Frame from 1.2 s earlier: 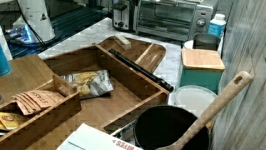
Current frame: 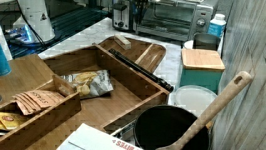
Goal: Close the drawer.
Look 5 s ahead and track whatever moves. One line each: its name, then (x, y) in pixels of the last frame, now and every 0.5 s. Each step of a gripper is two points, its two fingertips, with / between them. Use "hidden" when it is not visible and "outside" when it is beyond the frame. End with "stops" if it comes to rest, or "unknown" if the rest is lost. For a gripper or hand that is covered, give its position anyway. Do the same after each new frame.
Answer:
wooden drawer with black handle: (107, 86) (107, 86) (107, 86) (107, 86) (107, 86) (106, 87) (103, 88) (99, 90) (89, 94) (70, 103) (65, 105)
silver bag of chips: (87, 84) (87, 84) (87, 84) (87, 84) (87, 84) (87, 84) (84, 85) (81, 87) (79, 88) hidden hidden
black robot gripper: (140, 15)/(138, 13) (146, 30)/(144, 29) (153, 46)/(150, 45) (155, 57)/(153, 56) (155, 65)/(153, 63) (148, 68)/(146, 67) (141, 71)/(139, 70) (134, 75)/(131, 73) (119, 79)/(116, 78) (92, 86)/(88, 84) (84, 87)/(80, 85)

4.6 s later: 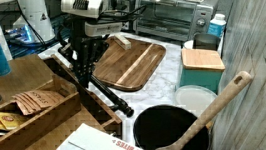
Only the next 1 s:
black robot gripper: (86, 88)/(83, 85) (83, 87)/(79, 84) (80, 86)/(76, 84)

